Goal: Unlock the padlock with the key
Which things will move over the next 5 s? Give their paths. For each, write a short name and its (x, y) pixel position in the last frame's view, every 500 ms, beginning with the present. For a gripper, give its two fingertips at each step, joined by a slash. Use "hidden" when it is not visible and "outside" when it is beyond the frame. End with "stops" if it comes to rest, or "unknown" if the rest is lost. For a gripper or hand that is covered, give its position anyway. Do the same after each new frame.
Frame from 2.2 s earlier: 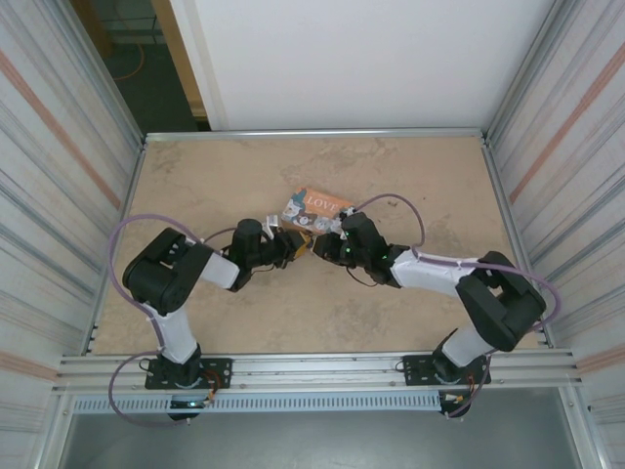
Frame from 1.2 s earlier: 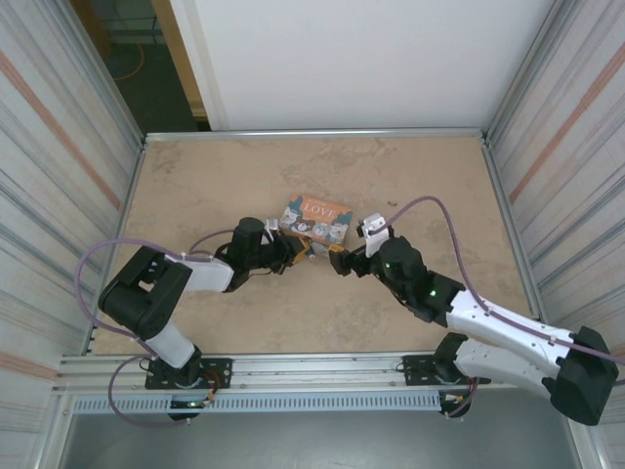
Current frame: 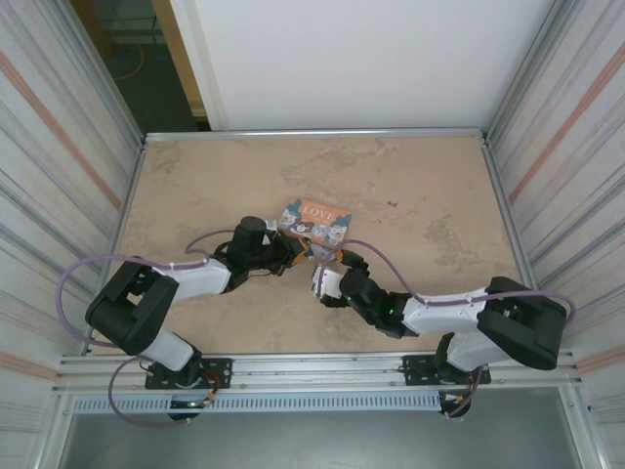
small blue padlock: (309, 252) (309, 252) (309, 252) (309, 252) (308, 251) (307, 250) (307, 248) (309, 246) (315, 248) (322, 252) (328, 251)
robot's right gripper: (324, 282)/(337, 255) (314, 269)/(321, 253) (312, 265)/(316, 255) (311, 263)/(314, 258) (310, 258)/(311, 256) (310, 256)/(310, 255) (310, 255)/(311, 255) (312, 250)/(312, 250) (316, 255)/(317, 255) (321, 262)/(321, 262) (331, 260)/(332, 260)

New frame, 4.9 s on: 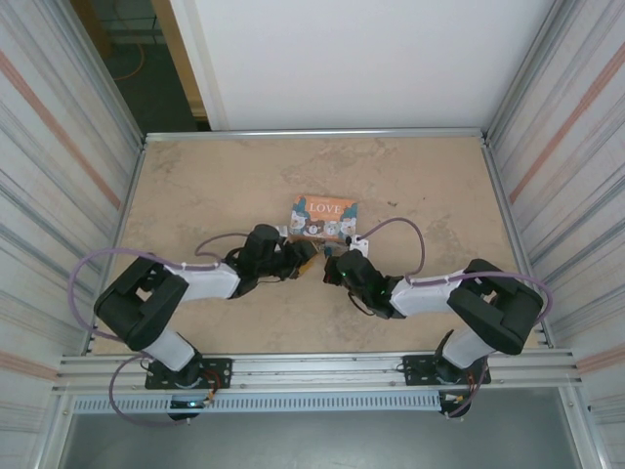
small blue padlock: (327, 251) (331, 252) (336, 253) stops
robot's left gripper: (312, 262)/(319, 253) (294, 242)/(305, 236) (273, 232)/(288, 229) (259, 230)/(276, 228) (253, 232)/(271, 229) (248, 230)/(268, 227) (237, 229)/(262, 224) (235, 224)/(267, 221) (248, 218)/(277, 214) (276, 221)/(291, 214) (295, 228)/(307, 222)
robot's right gripper: (330, 259)/(330, 259) (340, 261)/(340, 262) (344, 261)/(344, 261) (342, 263)/(343, 263) (340, 262)/(344, 266) (346, 256)/(363, 265) (355, 246)/(383, 257) (375, 240)/(403, 252) (373, 247)/(401, 258) (355, 245)/(380, 254) (342, 232)/(365, 241)

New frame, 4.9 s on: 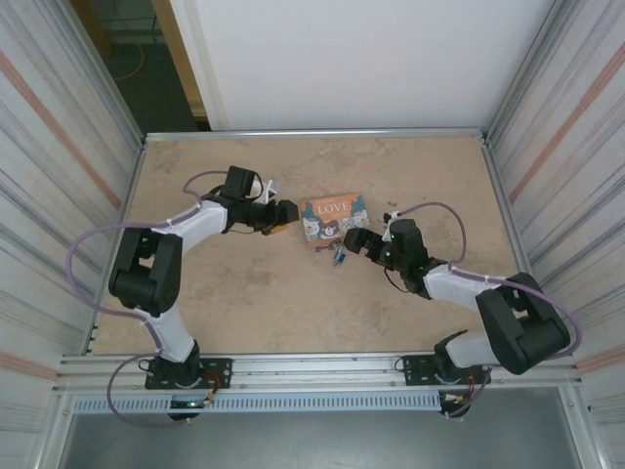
robot's left gripper: (289, 225)/(301, 219) (302, 234)/(312, 228) (311, 242)/(320, 237) (306, 234)/(317, 229) (308, 225)/(315, 221) (320, 217)/(326, 214) (329, 219)/(334, 217) (329, 224)/(334, 222) stops
robot's right gripper: (347, 235)/(370, 244) (340, 229)/(362, 238) (342, 223)/(365, 231) (346, 226)/(369, 233) (344, 232)/(358, 238) (341, 234)/(353, 240) (340, 234)/(351, 239) (337, 238)/(346, 242) (336, 238)/(343, 241) stops

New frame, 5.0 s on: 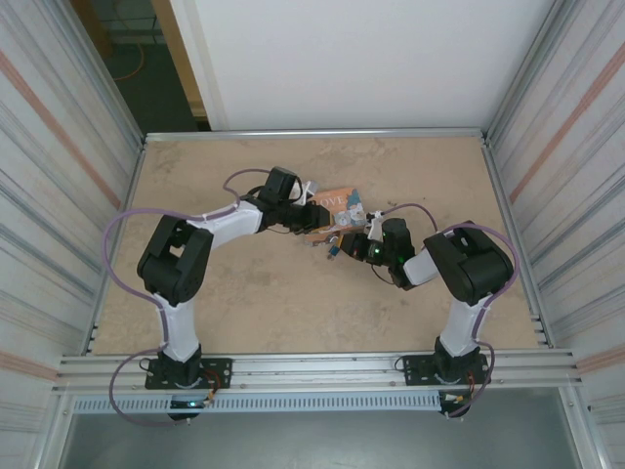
orange LOVE tin box: (331, 215) (328, 214) (327, 213) (322, 211) (319, 210) (314, 212) stops
small blue padlock: (334, 249) (333, 247) (334, 247) (333, 242) (333, 237) (338, 235) (350, 229) (363, 235) (368, 246) (366, 256) (363, 271)
small silver key: (330, 256) (329, 254) (330, 254) (327, 248) (327, 244) (331, 241) (346, 236) (359, 241) (365, 252) (365, 262) (363, 278)
robot's left gripper: (328, 227)/(333, 225) (328, 227)/(332, 225) (328, 227)/(332, 225) (330, 234)/(334, 233) (327, 232)/(331, 230) (321, 227)/(326, 224) (301, 210)/(310, 207) (260, 209)/(278, 210) (210, 222)/(235, 221) (216, 221)/(242, 231) (207, 220)/(235, 228)
robot's right gripper: (337, 240)/(338, 240) (333, 239)/(335, 240) (336, 238)/(336, 238) (337, 234)/(337, 235) (338, 231)/(339, 231) (343, 227)/(343, 227) (356, 220)/(356, 220) (365, 225)/(366, 225) (370, 235)/(371, 235) (365, 242)/(366, 242) (364, 257)/(365, 257)

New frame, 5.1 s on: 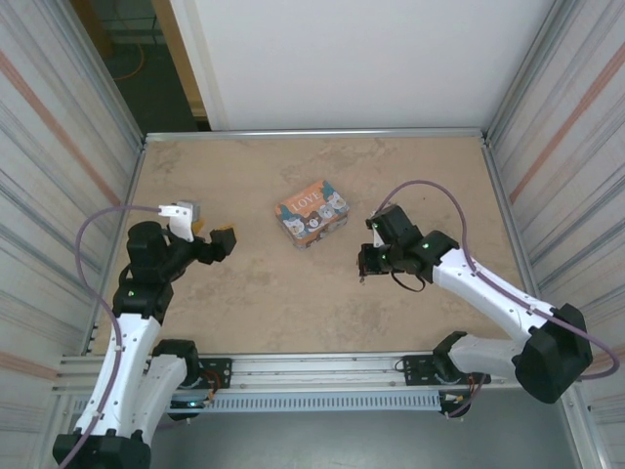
small blue padlock: (362, 273) (352, 289) (344, 298) (341, 302) stops
small silver key: (362, 280) (352, 298) (344, 308) stops
robot's right gripper: (361, 262)/(362, 262) (348, 284)/(348, 283) (341, 292)/(341, 292) (337, 295)/(337, 295) (335, 295)/(335, 295) (334, 295)/(336, 295) (336, 289)/(344, 288) (348, 259)/(365, 257) (376, 243)/(401, 245) (407, 235)/(439, 244) (423, 238)/(457, 245)

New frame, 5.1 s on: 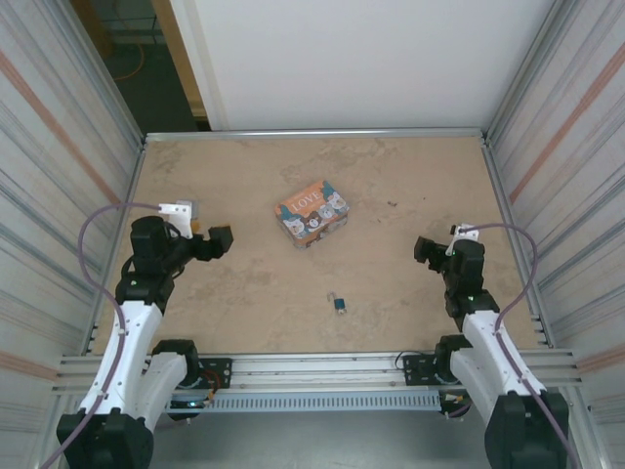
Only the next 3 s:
robot's left gripper: (201, 224)/(230, 228) (200, 225)/(229, 228) (199, 225)/(229, 228) (188, 226)/(222, 227) (177, 219)/(213, 217) (188, 227)/(222, 227) (196, 225)/(228, 229)
robot's right gripper: (425, 238)/(459, 246) (417, 230)/(450, 233) (412, 224)/(444, 224) (416, 212)/(448, 213) stops

